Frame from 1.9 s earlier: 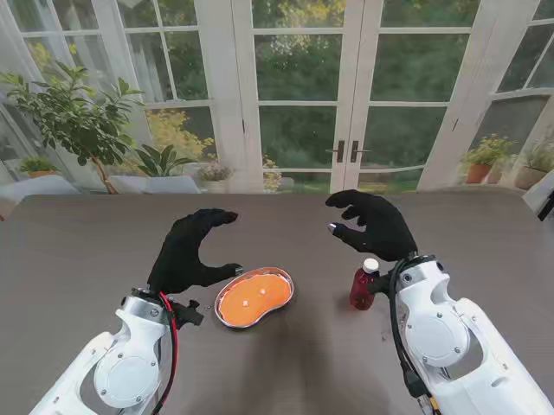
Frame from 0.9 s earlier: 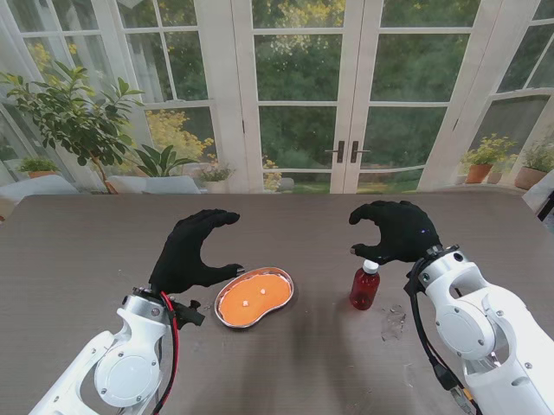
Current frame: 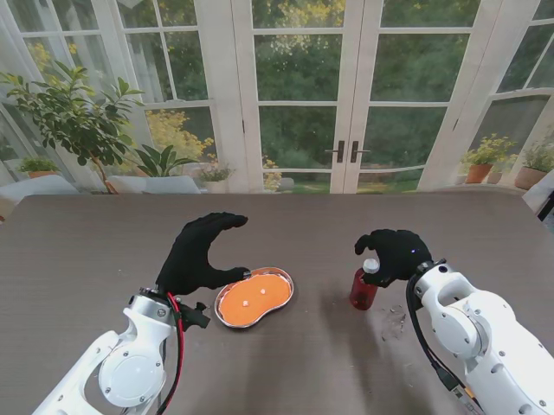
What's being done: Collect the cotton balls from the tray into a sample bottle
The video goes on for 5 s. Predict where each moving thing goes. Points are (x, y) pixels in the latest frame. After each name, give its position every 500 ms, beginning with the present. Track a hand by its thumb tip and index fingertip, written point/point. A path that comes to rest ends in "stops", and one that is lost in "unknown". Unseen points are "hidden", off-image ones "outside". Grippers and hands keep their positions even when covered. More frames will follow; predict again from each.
dark red sample bottle: (364, 288) (364, 288) (364, 288) (361, 287) (346, 267) (321, 242) (298, 234) (280, 231) (274, 231) (271, 232) (267, 236)
white bottle cap: (370, 265) (370, 265) (370, 265) (369, 264) (360, 243) (342, 218) (321, 212) (301, 216) (294, 220) (290, 221) (286, 222)
left black-gloved robot hand: (249, 274)/(247, 219) (251, 276)/(248, 220) (252, 277)/(250, 222) (255, 278)/(253, 223) (266, 286)/(264, 221) (281, 281)/(278, 211) (292, 268)/(289, 202) (296, 257)/(288, 201) (287, 254)/(281, 208) (283, 257)/(276, 213) (278, 261)/(271, 217)
right black-gloved robot hand: (362, 278)/(357, 252) (363, 278)/(358, 258) (363, 278)/(360, 265) (360, 276)/(359, 264) (348, 257)/(350, 243) (326, 231)/(330, 218) (304, 226)/(308, 212) (285, 230)/(288, 214) (276, 233)/(279, 216) (273, 233)/(276, 218) (271, 234)/(273, 215)

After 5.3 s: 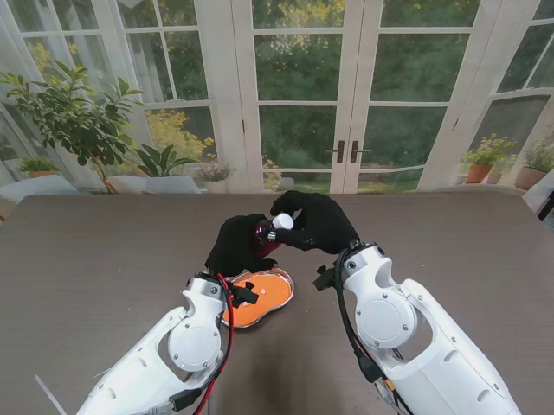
dark red sample bottle: (265, 238) (256, 248) (246, 261) stops
white bottle cap: (283, 223) (274, 234) (263, 247) stops
left black-gloved robot hand: (275, 263)/(268, 220) (267, 276)/(258, 230) (255, 289)/(248, 241) stops
right black-gloved robot hand: (269, 235)/(272, 213) (276, 230)/(280, 204) (268, 248)/(272, 228) (268, 254)/(264, 230) (267, 260)/(257, 231) (266, 265)/(249, 233) (260, 259)/(262, 235) (264, 258)/(258, 238) (264, 260)/(259, 234) (261, 262)/(263, 237) (264, 261)/(260, 241)

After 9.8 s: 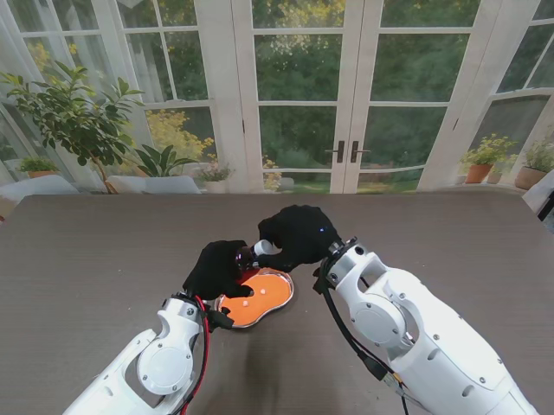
white bottle cap: (263, 249) (264, 248) (265, 248) (265, 249) (264, 249) (264, 250) (265, 250) (267, 247) (281, 241) (304, 233) (314, 261)
right black-gloved robot hand: (255, 262)/(263, 239) (261, 261)/(264, 239) (264, 261)/(267, 239) (260, 261)/(265, 240) (256, 260)/(264, 241) (252, 259)/(262, 241) (257, 262)/(262, 241) (262, 261)/(265, 239) (276, 255)/(280, 233) (298, 248)/(302, 225) (313, 273)/(311, 252)

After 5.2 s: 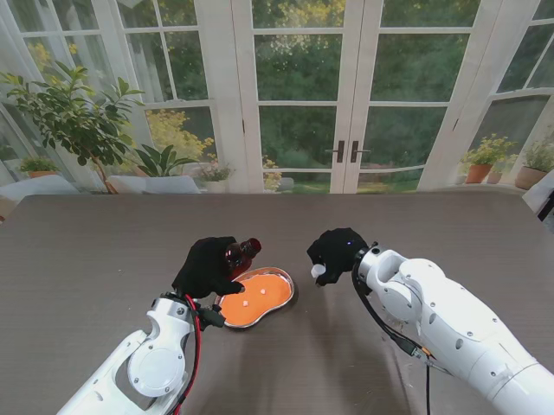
white bottle cap: (319, 271) (321, 288) (322, 294) (322, 298) (323, 301) (324, 302) (326, 303) (327, 304) (328, 305) stops
right black-gloved robot hand: (319, 283)/(314, 263) (323, 298)/(316, 279) (324, 304)/(315, 285) (326, 307)/(316, 289) (327, 310)/(316, 292) (328, 312)/(317, 293) (331, 314)/(319, 295) (332, 315)/(320, 295) (334, 316)/(321, 296) (336, 316)/(320, 295) (330, 305)/(323, 286)

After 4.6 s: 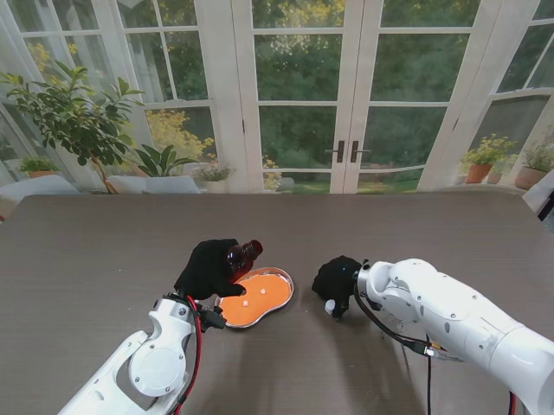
right black-gloved robot hand: (336, 316)/(319, 294) (328, 301)/(325, 284) (307, 283)/(304, 268) (280, 277)/(278, 263) (261, 287)/(259, 272) (253, 296)/(250, 281) (248, 303)/(244, 289) (247, 307)/(243, 293) (246, 308)/(243, 296) stops

